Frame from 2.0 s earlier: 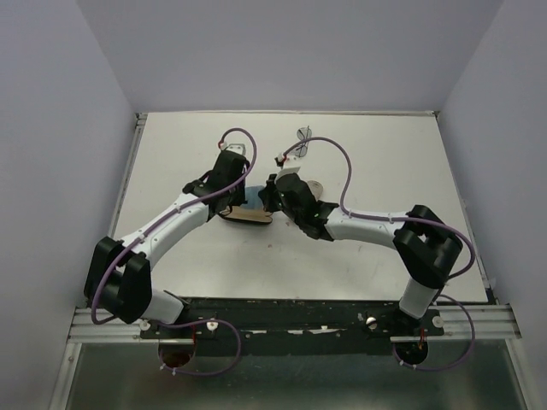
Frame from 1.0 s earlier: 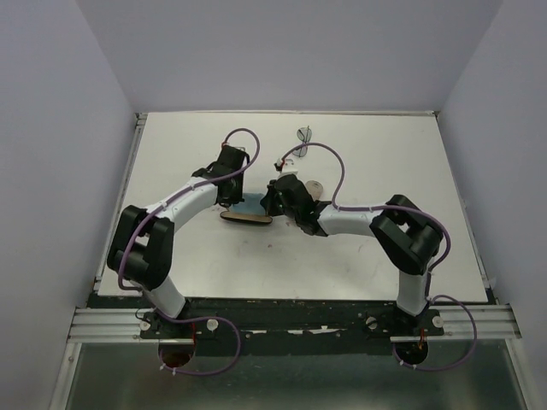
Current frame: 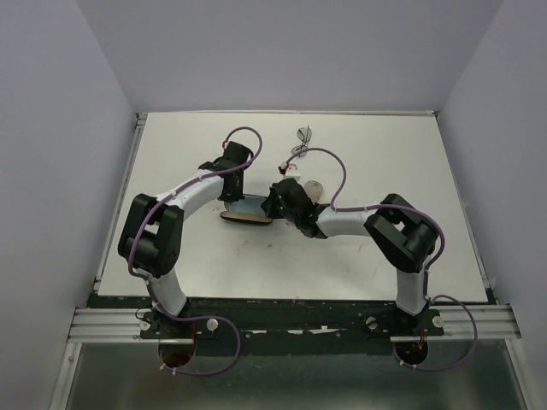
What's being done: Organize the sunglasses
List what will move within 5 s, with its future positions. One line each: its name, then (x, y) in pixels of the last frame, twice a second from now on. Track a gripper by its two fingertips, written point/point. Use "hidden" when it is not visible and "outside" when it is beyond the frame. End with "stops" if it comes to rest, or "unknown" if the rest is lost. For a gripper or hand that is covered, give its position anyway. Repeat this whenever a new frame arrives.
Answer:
robot's left gripper: (232, 199)/(232, 199) (232, 200)/(232, 200) (231, 203)/(231, 203) (226, 201)/(232, 201) (243, 203)/(243, 203) (239, 202)/(239, 202) (237, 198)/(238, 198) (211, 199)/(238, 193) (203, 230)/(228, 221) (218, 240)/(239, 228) (230, 228)/(248, 213)
robot's right gripper: (263, 205)/(263, 205) (265, 206)/(265, 206) (266, 205)/(267, 205) (266, 197)/(270, 197) (260, 202)/(261, 202) (266, 201)/(267, 201) (262, 194)/(267, 193) (268, 170)/(285, 169) (302, 122)/(321, 126) (300, 137)/(314, 138) (303, 141)/(310, 141)

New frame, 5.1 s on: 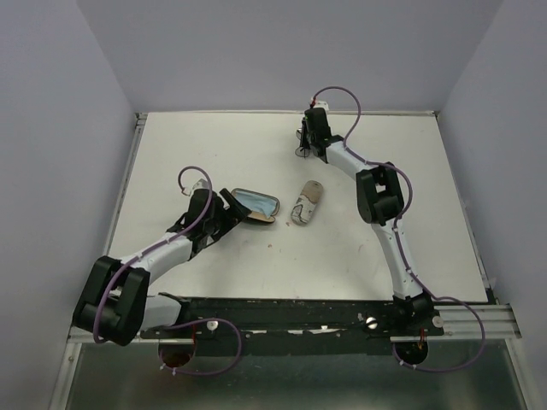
light blue cleaning cloth: (254, 202) (256, 203) (260, 202) (263, 204) (266, 205) stops
black hinged glasses case: (252, 206) (254, 205) (257, 203) (259, 204) (263, 204) stops
wire-frame sunglasses: (303, 143) (308, 145) (313, 145) (280, 171) (269, 186) (270, 198) (270, 202) stops
robot's left gripper: (231, 225)/(249, 210) (232, 208)/(249, 192) (238, 196)/(255, 181) (243, 197)/(259, 182) (247, 198)/(263, 183) (249, 198)/(265, 183) stops
robot's right gripper: (304, 141)/(310, 141) (312, 145)/(312, 145) (315, 144)/(315, 144) (280, 169)/(280, 169) (270, 185)/(270, 185) (270, 196)/(270, 196) (270, 198)/(270, 198) (267, 201)/(273, 201) (265, 197)/(273, 197) (278, 196)/(284, 196) (274, 199)/(279, 199)

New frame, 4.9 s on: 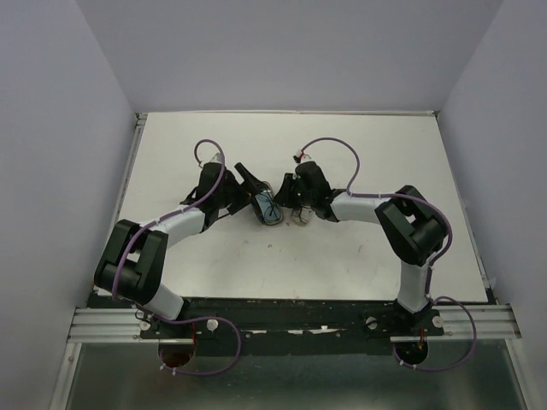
black hinged glasses case: (267, 203) (269, 202) (271, 201) (274, 199) (275, 200) (272, 200) (271, 199) (273, 196) (274, 196) (277, 198) (279, 200)
robot's left gripper: (250, 200)/(267, 186) (252, 198)/(270, 184) (256, 197)/(273, 183) (262, 194)/(282, 181) (266, 205)/(287, 194) (256, 200)/(277, 189) (247, 204)/(252, 201) (258, 197)/(262, 195) (265, 196)/(275, 190) (264, 199)/(274, 194) (267, 202)/(278, 197)
robot's right gripper: (275, 199)/(280, 199) (275, 199)/(280, 199) (277, 203)/(279, 203) (282, 200)/(282, 200) (282, 200)/(282, 200) (281, 202)/(281, 202) (281, 201)/(281, 201) (282, 200)/(282, 200) (282, 199)/(282, 199) (281, 199)/(282, 199) (287, 201)/(296, 203)

